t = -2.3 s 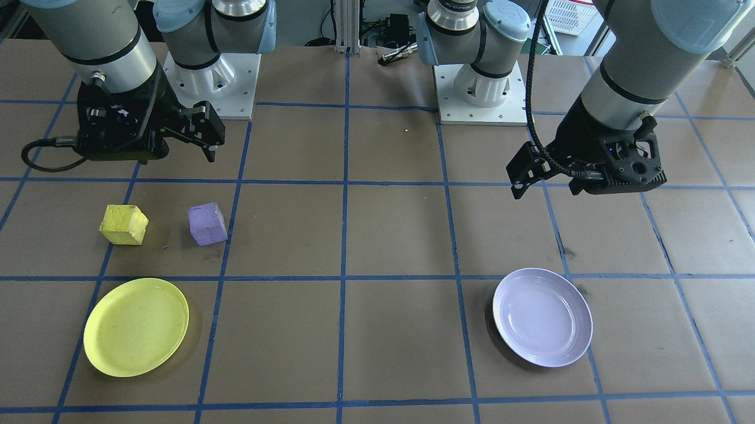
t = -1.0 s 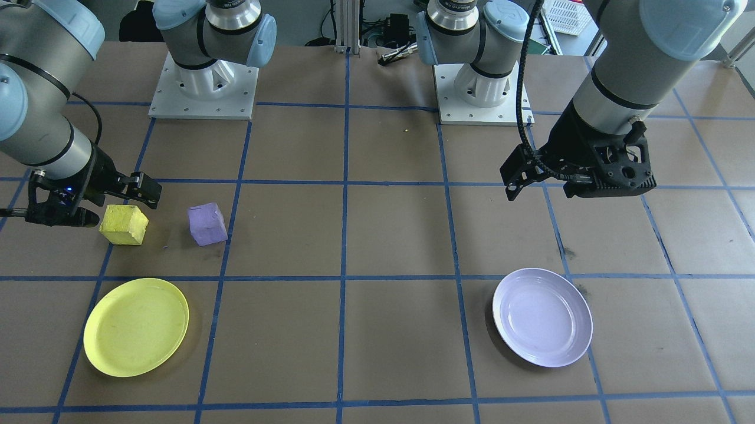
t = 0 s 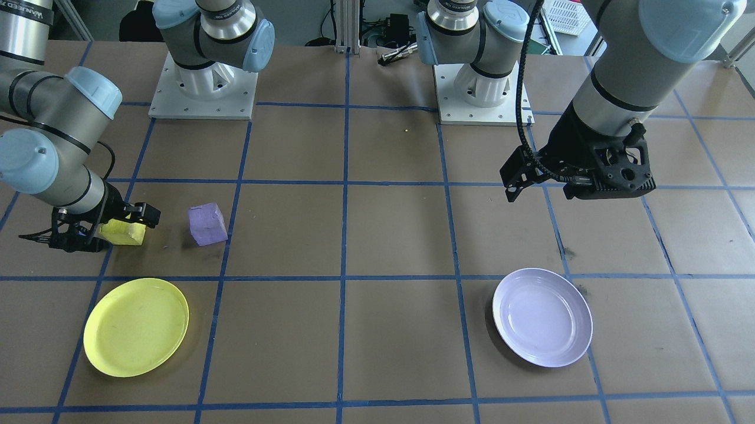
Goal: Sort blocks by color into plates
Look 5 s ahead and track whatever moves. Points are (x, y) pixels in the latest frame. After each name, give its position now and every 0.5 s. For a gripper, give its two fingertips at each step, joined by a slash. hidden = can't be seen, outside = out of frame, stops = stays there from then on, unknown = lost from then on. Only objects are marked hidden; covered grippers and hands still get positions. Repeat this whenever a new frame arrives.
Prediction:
yellow block: (124, 227) (126, 225) (129, 223) (127, 224) (122, 227) (116, 230) (118, 269) (125, 314) (137, 312) stops
robot's right gripper: (153, 224)/(110, 220) (145, 227)/(101, 224) (132, 226)/(86, 223) (139, 226)/(94, 225) (137, 220)/(131, 220) (129, 221)/(129, 221) (109, 258)/(109, 258) (149, 308)/(102, 309) (156, 299)/(107, 300) (190, 250)/(139, 252) (224, 214)/(179, 226)

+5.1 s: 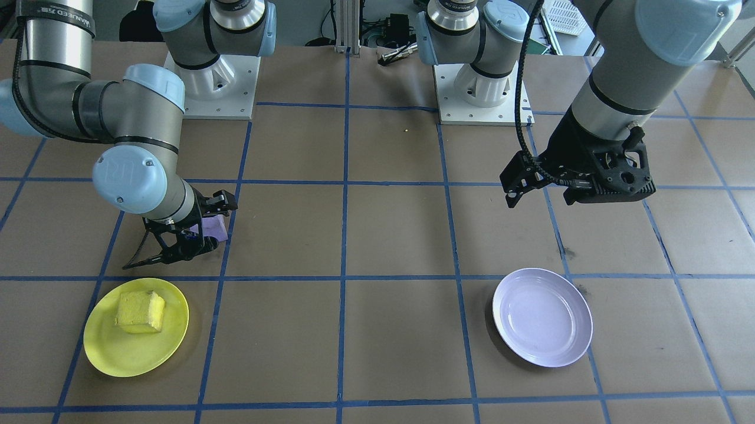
purple block: (208, 224) (208, 224) (208, 226) (226, 228) (273, 222) (327, 218) (366, 219) (371, 224) (375, 229) stops
robot's left gripper: (566, 200)/(512, 203) (566, 200)/(512, 203) (566, 200)/(512, 203) (566, 200)/(512, 203) (566, 200)/(512, 203) (565, 200)/(511, 203) (564, 202)/(510, 205) (560, 203)/(507, 206) (551, 209)/(500, 211) (497, 202)/(444, 198) (440, 188)/(393, 178)
robot's right gripper: (225, 213)/(182, 226) (230, 206)/(189, 221) (222, 208)/(189, 220) (207, 222)/(207, 222) (245, 218)/(245, 218) (336, 202)/(336, 202) (396, 211)/(360, 203) (402, 216)/(361, 209) (387, 223)/(342, 220) (290, 194)/(234, 198) (233, 112)/(168, 119)

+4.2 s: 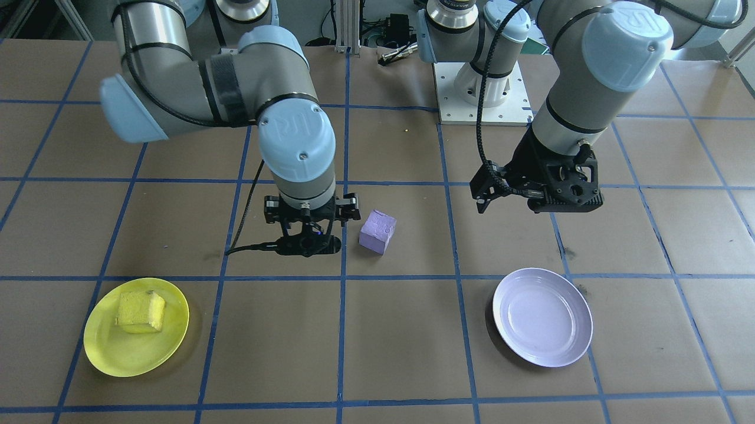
purple block: (377, 232) (377, 232) (377, 232) (376, 233) (376, 233) (376, 233) (380, 233) (400, 235) (463, 255) (542, 281) (564, 293)
robot's left gripper: (534, 208)/(482, 209) (466, 195)/(416, 187) (420, 196)/(376, 184) (398, 224)/(357, 211) (398, 230)/(358, 217) (386, 231)/(368, 226) (376, 229)/(376, 229) (388, 226)/(388, 226) (473, 251)/(473, 251) (556, 273)/(556, 273) (591, 288)/(547, 281)
robot's right gripper: (343, 221)/(294, 222) (255, 144)/(194, 149) (213, 110)/(147, 115) (208, 115)/(143, 121) stops

